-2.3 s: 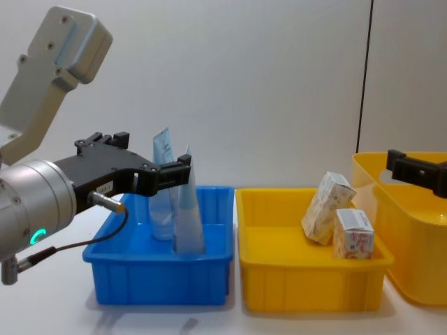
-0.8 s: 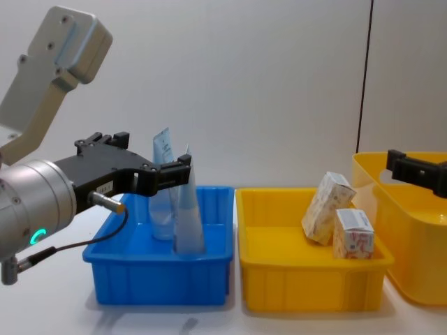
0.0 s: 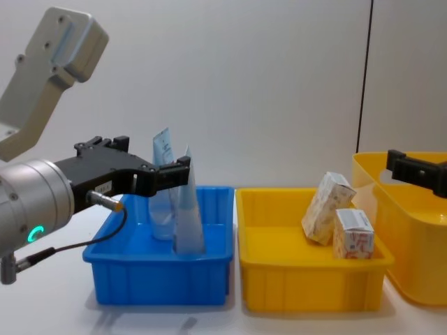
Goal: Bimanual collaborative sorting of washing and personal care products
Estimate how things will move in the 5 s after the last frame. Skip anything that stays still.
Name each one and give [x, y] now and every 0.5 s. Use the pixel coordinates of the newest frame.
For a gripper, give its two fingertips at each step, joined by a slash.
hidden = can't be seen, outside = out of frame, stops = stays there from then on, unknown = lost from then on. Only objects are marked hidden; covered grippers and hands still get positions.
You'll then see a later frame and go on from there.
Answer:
light blue and white tube with red logo: [189, 209] [189, 209] [189, 209] [187, 208] [184, 207] [177, 206] [172, 200] [166, 181] [160, 121] [195, 103] [240, 115]
left gripper: [123, 145]/[185, 170] [144, 165]/[203, 184] [156, 185]/[212, 199] [158, 196]/[208, 208] [160, 197]/[202, 205] [166, 199]/[194, 203] [164, 194]/[187, 196] [156, 173]/[180, 174] [152, 116]/[175, 117] [189, 98]/[212, 98] [235, 109]/[259, 110]

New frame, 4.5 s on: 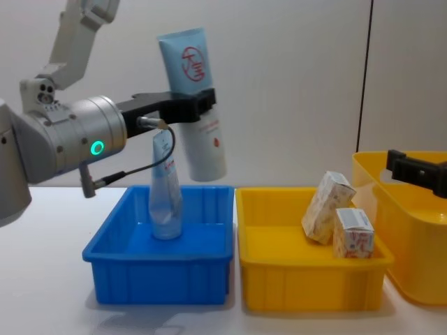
light blue and white tube with red logo: [195, 103] [240, 115] [268, 130] [275, 135] [281, 138] [282, 139] [285, 138] [292, 134] [300, 131] [346, 102] [419, 59]
left gripper: [189, 98]/[212, 98] [235, 109]/[259, 110] [264, 123]/[289, 126] [271, 127]/[296, 130] [277, 131]/[302, 134] [278, 131]/[302, 135] [277, 130]/[305, 136] [274, 128]/[310, 137] [271, 126]/[315, 138] stops
right gripper: [393, 161]/[446, 153] [393, 161]/[446, 153] [377, 163]/[440, 153] [339, 182]/[397, 166] [299, 202]/[353, 179] [269, 204]/[323, 181] [253, 203]/[304, 182] [260, 198]/[301, 181] [267, 192]/[297, 180] [311, 163]/[339, 154] [383, 122]/[412, 116]

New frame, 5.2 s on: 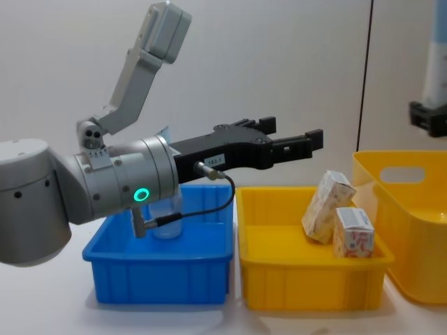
light blue and white tube with red logo: [446, 47] hidden hidden hidden hidden [439, 222] stops
left gripper: [270, 126]/[318, 140] [270, 126]/[318, 140] [270, 126]/[318, 140] [270, 126]/[318, 140] [270, 126]/[318, 140] [270, 126]/[318, 140] [270, 126]/[318, 140] [252, 132]/[302, 147] [217, 142]/[270, 159] [179, 147]/[235, 168] [150, 145]/[209, 169]
right gripper: [415, 113]/[444, 108] outside outside outside outside outside [444, 142]/[446, 140] [438, 137]/[446, 134] [421, 147]/[446, 142] [398, 158]/[446, 150] [394, 161]/[446, 152]

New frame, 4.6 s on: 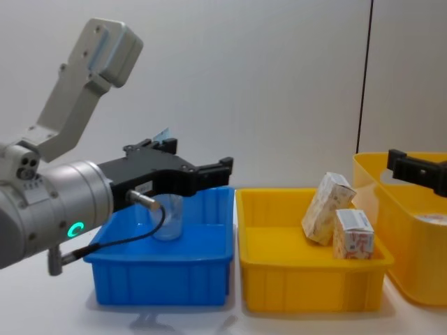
white carton with orange-red pattern: [353, 241] [353, 241] [353, 241] [353, 241] [353, 241] [353, 241] [353, 241] [353, 241] [351, 241] [348, 240] [343, 233]
left gripper: [171, 148]/[228, 170] [144, 144]/[204, 169] [123, 142]/[186, 168] stops
right gripper: [394, 161]/[446, 152] [394, 161]/[446, 153] [394, 168]/[446, 159] [393, 204]/[446, 193] [381, 243]/[443, 229] [359, 247]/[422, 234] [343, 245]/[406, 234] [329, 240]/[392, 230] [329, 237]/[379, 229] [336, 236]/[365, 231] [335, 228]/[362, 223]

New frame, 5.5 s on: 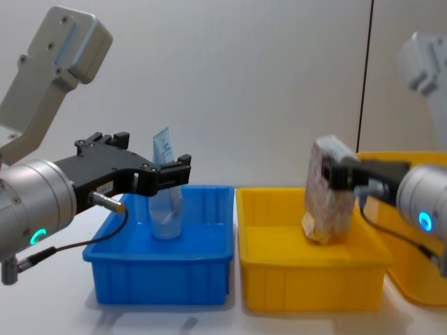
white carton with orange-red pattern: [330, 187] [357, 88] [418, 38] hidden hidden hidden hidden hidden hidden hidden hidden
right gripper: [327, 169]/[352, 165] [359, 70]/[384, 68] outside outside outside outside outside outside [446, 144]/[446, 142] [441, 138]/[446, 135] [434, 126]/[446, 123]

